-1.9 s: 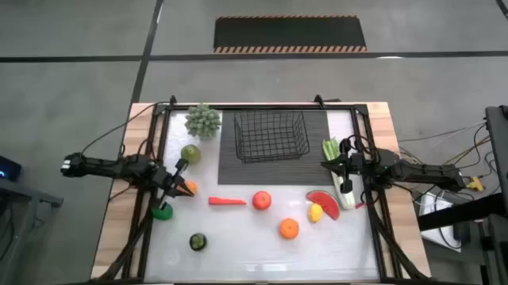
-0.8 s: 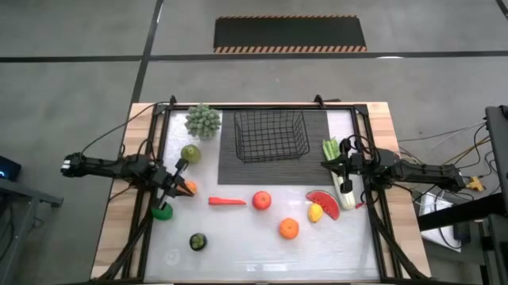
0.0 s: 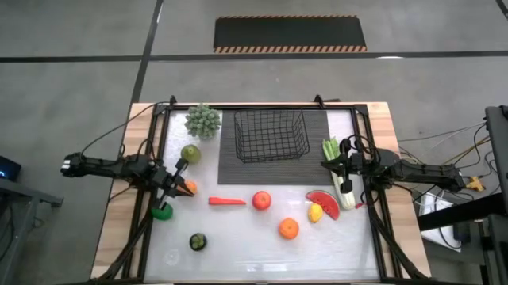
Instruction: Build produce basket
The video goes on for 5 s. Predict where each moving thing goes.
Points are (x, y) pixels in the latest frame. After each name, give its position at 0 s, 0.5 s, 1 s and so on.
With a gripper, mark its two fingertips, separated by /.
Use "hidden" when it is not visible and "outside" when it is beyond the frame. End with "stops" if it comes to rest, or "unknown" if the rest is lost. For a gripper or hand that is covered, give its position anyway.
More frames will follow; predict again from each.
robot's left gripper: (195, 197)/(195, 197) (192, 193)/(192, 193) (177, 184)/(177, 184) (169, 180)/(169, 180) (180, 190)/(180, 190) (191, 194)/(191, 194) (195, 194)/(195, 194) (203, 190)/(203, 190) (224, 182)/(224, 182) (235, 198)/(235, 198) (227, 207)/(227, 207)
robot's right gripper: (319, 166)/(319, 166) (319, 166)/(319, 166) (319, 166)/(319, 166) (319, 165)/(319, 165) (320, 156)/(320, 156) stops

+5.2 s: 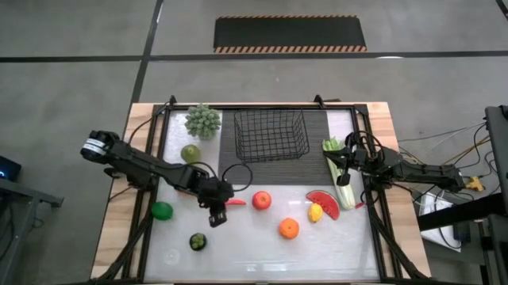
red-orange carrot: (226, 201) (226, 201) (226, 202) (229, 205) (244, 178) (261, 144) (266, 126) (263, 123) (263, 124) (263, 124) (264, 130)
robot's left gripper: (225, 210)/(225, 212) (223, 196)/(223, 207) (221, 200)/(221, 210) (222, 207)/(222, 209) (240, 207)/(240, 209) (263, 148)/(264, 151) (261, 124)/(262, 127) (257, 124)/(259, 128) (257, 125)/(258, 129) (257, 125)/(258, 129) (256, 119)/(259, 129)

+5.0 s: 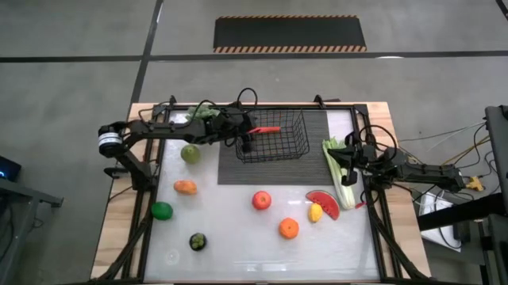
robot's left gripper: (256, 119)/(259, 129) (264, 140)/(263, 151) (260, 144)/(259, 156) (241, 148)/(241, 160) (235, 146)/(235, 159) (235, 146)/(236, 159) (235, 146)/(236, 159) (235, 146)/(236, 159) (235, 146)/(236, 159) (233, 146)/(233, 158) (227, 146)/(227, 158)
robot's right gripper: (324, 153)/(324, 153) (327, 151)/(327, 151) (313, 163)/(313, 163) (297, 187)/(297, 187) (294, 207)/(294, 207) (296, 224)/(295, 214) (292, 240)/(292, 220) (287, 239)/(287, 222) (285, 234)/(285, 225) (276, 214)/(276, 213) (282, 231)/(283, 220)

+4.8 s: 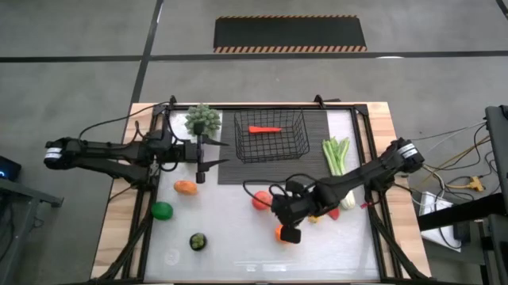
round orange: (285, 233) hidden hidden hidden (272, 206) (275, 131) (277, 136) stops
robot's right gripper: (279, 219)/(280, 215) (284, 244)/(288, 223) (281, 245)/(285, 224) (280, 239)/(283, 227) (272, 209)/(274, 195) (274, 137)/(278, 125) (274, 137)/(280, 128) (273, 140)/(279, 129) (272, 139)/(278, 128) (272, 141)/(280, 128) (270, 137)/(278, 122)

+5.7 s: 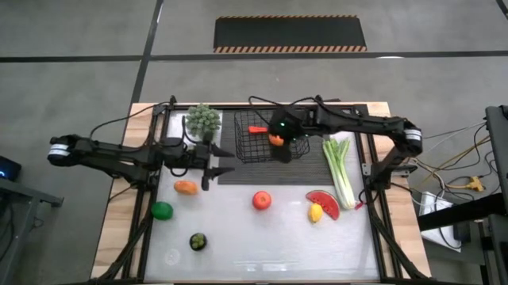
orange-brown potato: (186, 188) (186, 188) (186, 188) (186, 188) (188, 188) (192, 188) (196, 188) (200, 186) (217, 176) (239, 177) (249, 173)
robot's left gripper: (235, 157)/(234, 168) (237, 166)/(237, 177) (216, 181)/(218, 189) (182, 183)/(182, 192) (182, 180)/(182, 190) (185, 182)/(185, 190) (191, 178)/(192, 192) (195, 181)/(195, 192) (212, 174)/(214, 182) (240, 172)/(242, 182) (250, 168)/(253, 179)
robot's right gripper: (271, 149)/(276, 131) (272, 172)/(270, 151) (285, 188)/(279, 166) (286, 190)/(280, 169) (286, 190)/(280, 169) (287, 191)/(281, 170) (287, 191)/(281, 171) (287, 191)/(281, 171) (285, 190)/(280, 169) (274, 186)/(271, 163) (258, 188)/(254, 165)

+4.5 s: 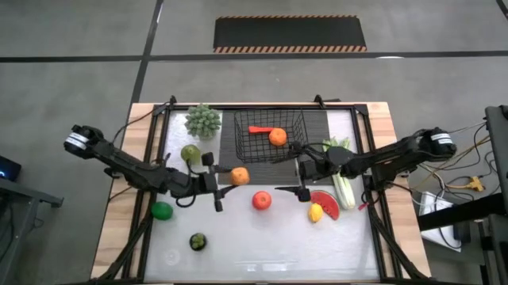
orange-brown potato: (239, 177) (249, 173) (251, 175) (251, 174) (254, 161) (259, 138) (258, 131) (255, 136) stops
robot's left gripper: (240, 172)/(242, 182) (250, 168)/(253, 179) (252, 172)/(254, 183) (251, 171)/(254, 184) (243, 158)/(249, 176) (225, 144)/(234, 161) (217, 143)/(226, 160) (217, 143)/(226, 160) (230, 165)/(233, 183) (243, 174)/(247, 191) (243, 171)/(248, 188)
robot's right gripper: (274, 186)/(271, 163) (258, 188)/(254, 165) (253, 183)/(251, 165) (253, 180)/(251, 169) (254, 168)/(254, 158) (264, 137)/(266, 128) (258, 136)/(260, 129) (256, 140)/(259, 131) (256, 134)/(260, 121) (257, 141)/(258, 127) (262, 147)/(262, 135)

